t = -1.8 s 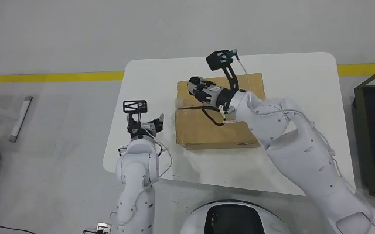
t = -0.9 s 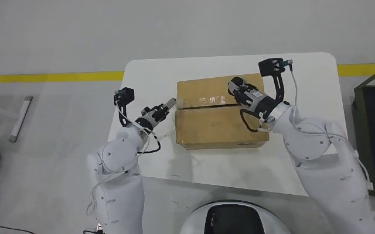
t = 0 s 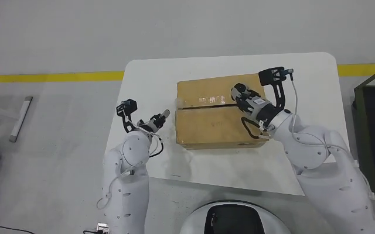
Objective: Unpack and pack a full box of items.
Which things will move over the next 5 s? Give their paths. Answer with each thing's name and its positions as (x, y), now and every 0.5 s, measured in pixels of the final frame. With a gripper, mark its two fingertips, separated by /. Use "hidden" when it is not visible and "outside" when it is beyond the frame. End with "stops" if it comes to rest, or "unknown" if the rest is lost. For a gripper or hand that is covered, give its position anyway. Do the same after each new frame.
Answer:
robot's left gripper: (143, 126)/(170, 111) (141, 129)/(169, 117) (138, 124)/(168, 111) (147, 112)/(181, 106) (149, 107)/(185, 102) (120, 116)/(154, 104) (152, 110)/(187, 103) (133, 114)/(168, 104) (125, 120)/(160, 112) (135, 122)/(171, 121) (139, 118)/(174, 117)
robot's right gripper: (229, 90)/(232, 89) (214, 101)/(214, 101) (211, 108)/(212, 108) (211, 107)/(212, 107) (211, 109)/(211, 109) (212, 107)/(212, 107) (215, 105)/(215, 105) (215, 105)/(215, 105) (225, 86)/(226, 86) (228, 88)/(228, 87) (225, 90)/(225, 89)

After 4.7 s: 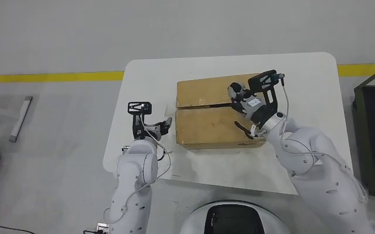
robot's left gripper: (137, 120)/(173, 120) (137, 118)/(172, 115) (143, 114)/(175, 106) (146, 112)/(177, 103) (147, 106)/(179, 98) (157, 98)/(192, 93) (170, 97)/(207, 96) (183, 97)/(222, 98) (199, 99)/(238, 103) (213, 96)/(254, 102) (162, 100)/(202, 92)
robot's right gripper: (227, 88)/(227, 88) (225, 90)/(225, 90) (225, 89)/(225, 89) (223, 96)/(223, 96) (221, 99)/(221, 99) (230, 89)/(230, 89) (250, 81)/(250, 81) (270, 78)/(270, 78) (286, 79)/(286, 79) (302, 80)/(302, 80) (278, 77)/(278, 77)

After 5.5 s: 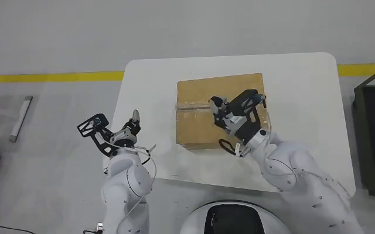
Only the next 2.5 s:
robot's left gripper: (105, 132)/(139, 111) (105, 132)/(140, 114) (113, 127)/(147, 111) (124, 120)/(158, 106) (128, 116)/(163, 104) (138, 112)/(173, 101)
robot's right gripper: (208, 101)/(209, 101) (185, 103)/(185, 103) (204, 102)/(204, 101) (226, 97)/(227, 96) (246, 96)/(247, 96) (281, 88)/(282, 88)

